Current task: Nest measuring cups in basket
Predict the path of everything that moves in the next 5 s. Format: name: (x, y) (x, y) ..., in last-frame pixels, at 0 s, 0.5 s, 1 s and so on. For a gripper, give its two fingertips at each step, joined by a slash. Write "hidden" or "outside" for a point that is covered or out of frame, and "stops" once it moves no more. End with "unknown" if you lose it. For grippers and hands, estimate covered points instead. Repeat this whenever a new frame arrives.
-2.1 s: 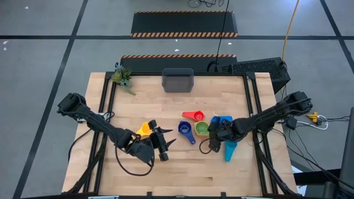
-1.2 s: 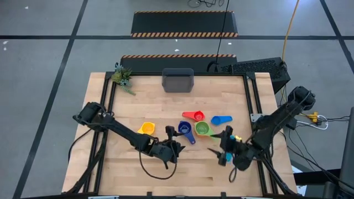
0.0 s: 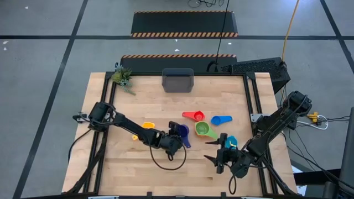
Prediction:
dark blue measuring cup: (184, 134) (183, 132) (179, 141) (176, 149) (176, 154) (177, 154) (177, 153) (178, 153) (178, 153) (191, 141) (203, 130)
robot's left gripper: (181, 134)/(181, 137) (181, 135)/(181, 136) (179, 142)/(179, 142) (173, 154)/(173, 155) (172, 159)/(172, 159) (173, 160)/(173, 160) (174, 161)/(174, 161) (177, 155)/(176, 161) (175, 144)/(176, 154) (170, 142)/(171, 150) (172, 135)/(174, 143)
robot's right gripper: (204, 155)/(205, 143) (197, 160)/(198, 148) (188, 164)/(188, 156) (188, 160)/(187, 156) (185, 160)/(183, 158) (185, 158)/(184, 156) (184, 157)/(184, 157) (185, 158)/(185, 158) (188, 157)/(188, 157) (202, 148)/(202, 148) (216, 131)/(216, 131)

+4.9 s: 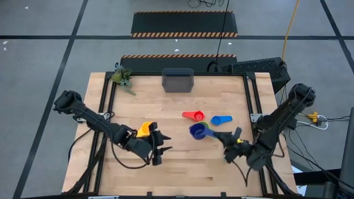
dark blue measuring cup: (201, 132) (207, 123) (210, 124) (208, 127) (206, 129) stops
robot's left gripper: (172, 138)/(173, 146) (175, 125)/(177, 133) (178, 121)/(180, 128) stops
robot's right gripper: (214, 133)/(214, 133) (219, 126)/(219, 126) (222, 127)/(222, 127) (219, 131)/(219, 131) (216, 131)/(216, 131) (216, 131)/(216, 131) (215, 131)/(215, 130) (214, 134)/(214, 132) (213, 138)/(213, 134) (216, 143)/(216, 138) (215, 135)/(216, 129)

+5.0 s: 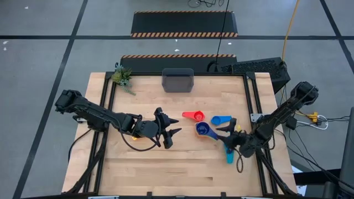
robot's left gripper: (179, 121)/(182, 128) (179, 121)/(182, 128) (179, 121)/(182, 128) (178, 121)/(181, 128) (166, 123)/(169, 129) (144, 125)/(149, 130) (135, 134)/(142, 142) (131, 132)/(138, 141) (147, 143)/(151, 154) (156, 145)/(157, 157) (157, 141)/(157, 151)
robot's right gripper: (215, 135)/(216, 129) (217, 133)/(217, 130) (216, 135)/(216, 132) (216, 135)/(216, 132) (218, 127)/(219, 124) (218, 126)/(219, 122) (217, 130)/(218, 126) stops

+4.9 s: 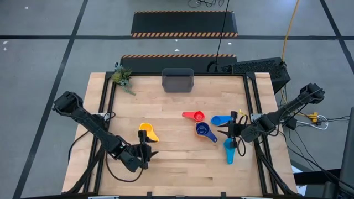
yellow measuring cup: (148, 132) (148, 132) (148, 132) (150, 131) (154, 129) (158, 126) (165, 127) (173, 129) (178, 132) stops
robot's left gripper: (158, 142)/(158, 151) (156, 139)/(154, 147) (157, 135)/(155, 140) (155, 136)/(154, 137) (158, 136)/(157, 136) (166, 128)/(166, 128) (174, 120)/(174, 120) (182, 126)/(182, 126) (185, 129)/(185, 129) stops
robot's right gripper: (217, 130)/(218, 127) (217, 129)/(217, 126) (217, 129)/(217, 126) (217, 129)/(217, 126) (214, 129)/(215, 126) (212, 128)/(213, 124) (201, 132)/(202, 128) (192, 133)/(194, 125) (190, 136)/(191, 129) (190, 133)/(191, 126) (188, 131)/(189, 126)

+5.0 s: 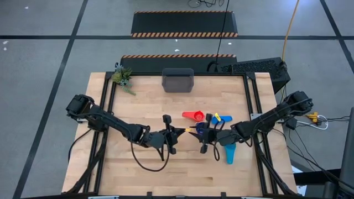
yellow measuring cup: (178, 132) (178, 133) (178, 133) (184, 136) (198, 136) (205, 133) (207, 130) stops
robot's left gripper: (186, 129)/(186, 129) (186, 130)/(186, 130) (186, 130)/(186, 130) (179, 125)/(182, 136) (173, 123)/(177, 132) (174, 129)/(176, 136) stops
robot's right gripper: (188, 131)/(189, 126) (185, 130)/(185, 130) (185, 130)/(185, 130) (192, 131)/(192, 131) (206, 133)/(206, 133) (212, 132)/(212, 132) (216, 131)/(216, 131) (215, 129)/(215, 129) (213, 131)/(213, 131) stops

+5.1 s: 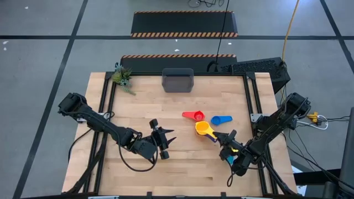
robot's right gripper: (213, 133)/(213, 133) (213, 132)/(213, 132) (212, 134)/(212, 134) (211, 133)/(211, 131) (213, 135)/(213, 131) (218, 137)/(217, 131) (218, 139)/(217, 133) (212, 142)/(215, 134) (210, 141)/(213, 132) stops

